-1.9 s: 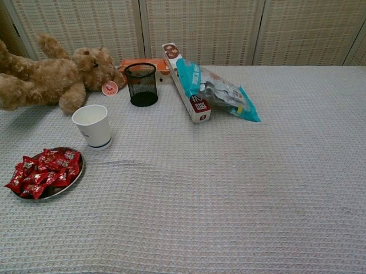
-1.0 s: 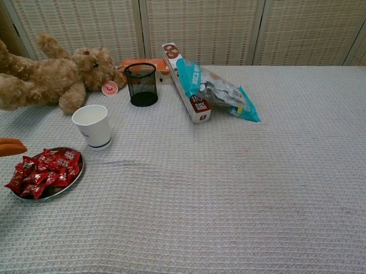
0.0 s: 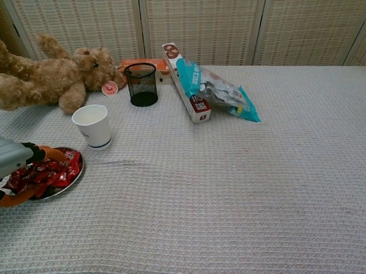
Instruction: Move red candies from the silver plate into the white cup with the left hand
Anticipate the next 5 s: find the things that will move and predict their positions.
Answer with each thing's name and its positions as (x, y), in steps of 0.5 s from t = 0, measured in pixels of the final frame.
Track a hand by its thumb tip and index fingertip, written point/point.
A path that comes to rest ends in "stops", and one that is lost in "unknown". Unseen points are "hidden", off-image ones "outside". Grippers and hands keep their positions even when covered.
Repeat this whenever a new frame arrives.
red wrapped candy: (50, 167) (47, 170) (39, 172) (34, 174) (36, 170) (50, 139) (77, 117) (93, 104) hidden hidden hidden
red wrapped candy: (35, 178) (32, 180) (24, 177) (19, 177) stops
red wrapped candy: (14, 182) (9, 184) (5, 183) stops
red wrapped candy: (51, 179) (47, 183) (47, 183) (49, 187) stops
left hand: (35, 189)/(66, 160) (36, 192)/(59, 170) (37, 185)/(50, 172) (43, 180)/(43, 174) (45, 176)/(46, 171) (61, 145)/(61, 140) (86, 123)/(87, 118) (99, 110)/(110, 96) (71, 125)/(101, 84) (22, 180)/(58, 130) (10, 194)/(43, 148)

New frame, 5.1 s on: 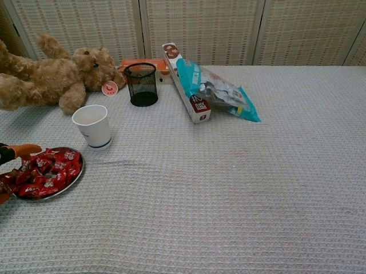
red wrapped candy: (21, 176) (21, 177) (14, 179) (9, 179) (7, 178) (10, 170) (24, 134) (71, 99) hidden hidden hidden
red wrapped candy: (30, 190) (30, 190) (25, 190) (22, 187) (20, 184) (23, 174) (40, 139) (82, 106) hidden hidden hidden
red wrapped candy: (23, 191) (23, 191) (18, 191) (14, 189) (11, 188) hidden (17, 188) stops
left hand: (10, 195)/(41, 150) (9, 198)/(40, 160) (10, 194)/(24, 174) (11, 191)/(17, 178) (13, 187)/(16, 180) (17, 178)/(19, 170) (34, 143)/(34, 136) (78, 108)/(80, 102) (87, 113)/(96, 102) (69, 129)/(86, 109) (24, 170)/(38, 137)

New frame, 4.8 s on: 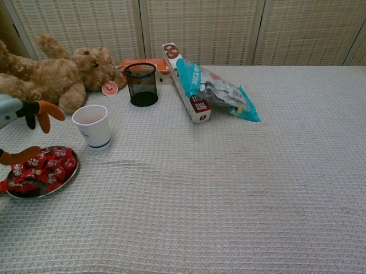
red wrapped candy: (1, 187) (1, 187) (1, 187) (1, 188) (1, 189) (3, 191) (1, 191) (7, 169) (53, 121) (90, 111) (99, 118)
left hand: (41, 149)/(63, 119) (0, 203)/(1, 163) outside outside (1, 196)/(0, 182) (6, 191)/(0, 186) (4, 192)/(1, 186) (13, 177)/(14, 169) (57, 128)/(59, 121) (87, 111)/(95, 99) (79, 128)/(94, 108)

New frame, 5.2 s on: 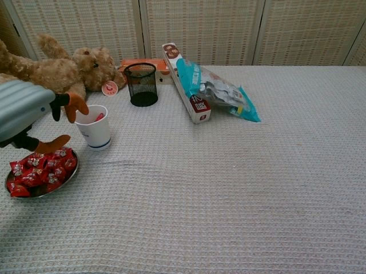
red wrapped candy: (59, 174) (59, 174) (59, 174) (59, 174) (55, 174) (48, 172) (44, 170) (50, 146) (70, 104) (93, 102) (90, 118)
red wrapped candy: (53, 182) (53, 182) (53, 182) (51, 182) (50, 182) (46, 178) (43, 175) (47, 151) (66, 109) (95, 110) (113, 145)
red wrapped candy: (19, 190) (19, 190) (19, 190) (17, 190) (14, 191) (10, 193) (8, 198) stops
left hand: (70, 137)/(87, 114) (29, 177)/(54, 143) (46, 181)/(73, 139) (44, 181)/(65, 160) (43, 182)/(62, 166) (44, 182)/(54, 170) (44, 180)/(49, 169) (51, 157)/(54, 145) (71, 116)/(74, 104) (93, 110)/(98, 96) (90, 109)/(107, 88)

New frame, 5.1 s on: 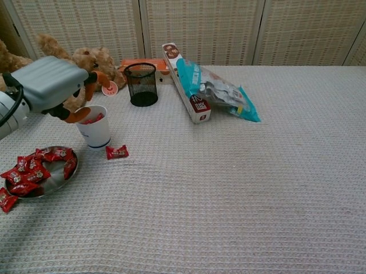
red wrapped candy: (117, 152) (116, 151) (116, 151) (113, 151) (107, 152) (101, 144) (95, 130) (94, 117) stops
left hand: (90, 109)/(109, 86) (101, 160)/(124, 137) (114, 160)/(134, 140) (114, 159)/(130, 142) (111, 159)/(121, 147) (107, 149)/(113, 142) (100, 134)/(107, 125) (93, 116)/(103, 106) (64, 129)/(85, 100) outside (0, 211)/(10, 168)

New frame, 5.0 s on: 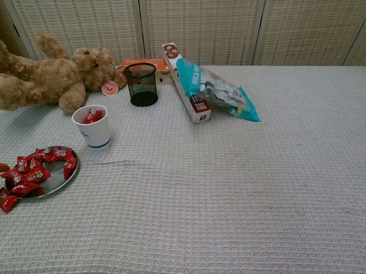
red wrapped candy: (6, 200) (7, 205) (9, 208) (9, 212) (7, 214) (11, 192) (47, 118) (92, 107) (94, 116) stops
left hand: (0, 211)/(10, 168) (2, 212)/(28, 167) (0, 214)/(24, 178) (0, 218)/(16, 197) (0, 218)/(5, 208) (6, 197)/(9, 188) (42, 125)/(47, 115) (86, 113)/(93, 100) (74, 128)/(92, 99) (29, 177)/(58, 138) (30, 178)/(55, 155)

